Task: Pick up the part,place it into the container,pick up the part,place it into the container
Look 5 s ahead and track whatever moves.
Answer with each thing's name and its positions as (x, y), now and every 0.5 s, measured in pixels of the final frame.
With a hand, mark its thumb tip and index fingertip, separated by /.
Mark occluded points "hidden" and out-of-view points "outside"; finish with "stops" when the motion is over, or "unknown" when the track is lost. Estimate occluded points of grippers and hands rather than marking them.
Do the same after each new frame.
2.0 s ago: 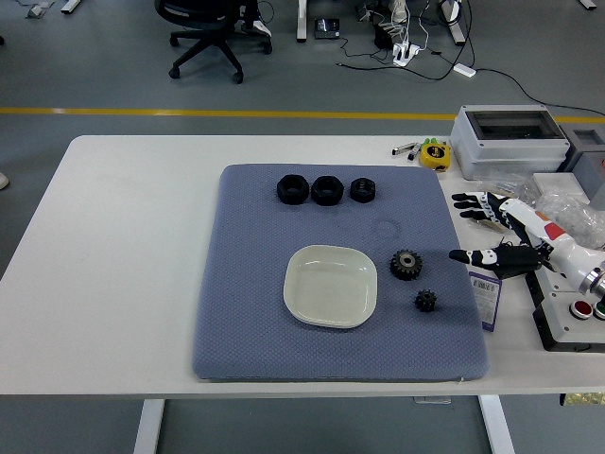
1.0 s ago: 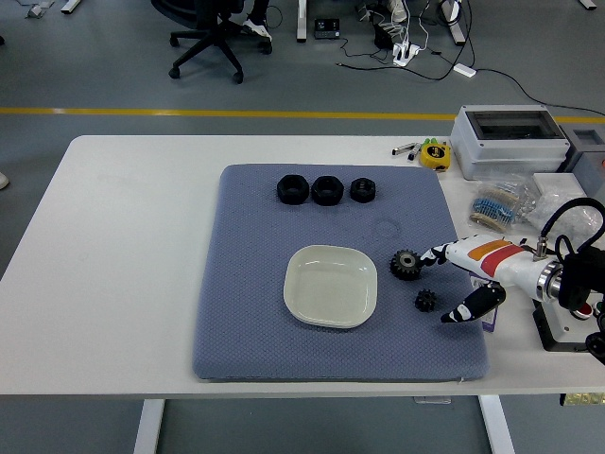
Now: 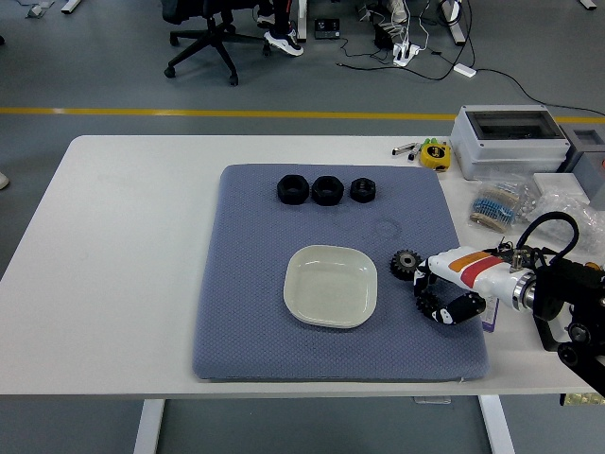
small black gear: (427, 302) (430, 302) (430, 301) (429, 300) (427, 297) (423, 288) (387, 271) (331, 266) (337, 306) (345, 311) (348, 310)
white five-fingered robot hand: (432, 315)/(417, 291) (434, 313)/(420, 295) (435, 313)/(418, 295) (435, 313)/(416, 292) (435, 315)/(417, 295) (424, 305)/(413, 286) (388, 289)/(376, 270) (332, 280)/(320, 261) (330, 302)/(296, 227) (370, 273)/(347, 205) (394, 287)/(377, 231)

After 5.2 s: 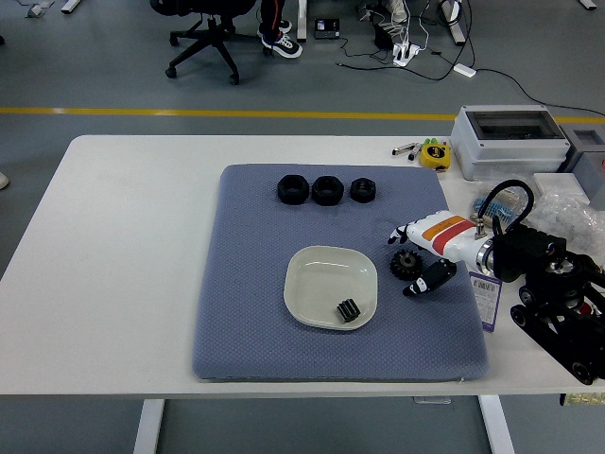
large black gear: (406, 265) (409, 263) (409, 259) (388, 245) (352, 249) (337, 265) (337, 269) (337, 277) stops
white five-fingered robot hand: (404, 292)/(389, 241) (406, 281)/(399, 252) (405, 277)/(398, 246) (384, 264)/(377, 232) (350, 269)/(340, 235) (335, 285)/(323, 252) (334, 289)/(315, 243) (333, 284)/(305, 217) (354, 237)/(358, 171) (433, 188)/(428, 166) (509, 168)/(493, 179)

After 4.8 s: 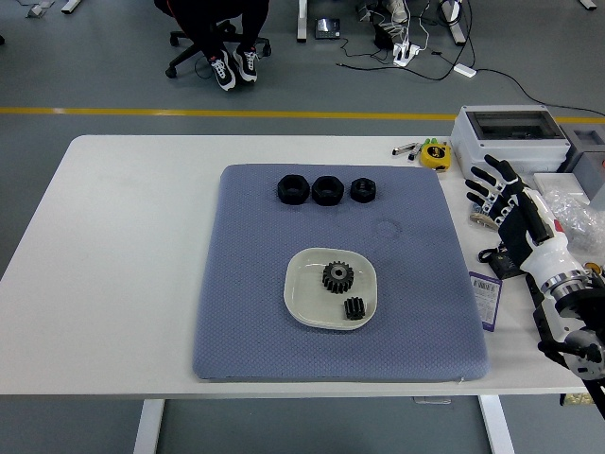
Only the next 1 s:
white five-fingered robot hand: (488, 158)/(472, 169) (542, 183)/(526, 193) (561, 189)/(543, 199)

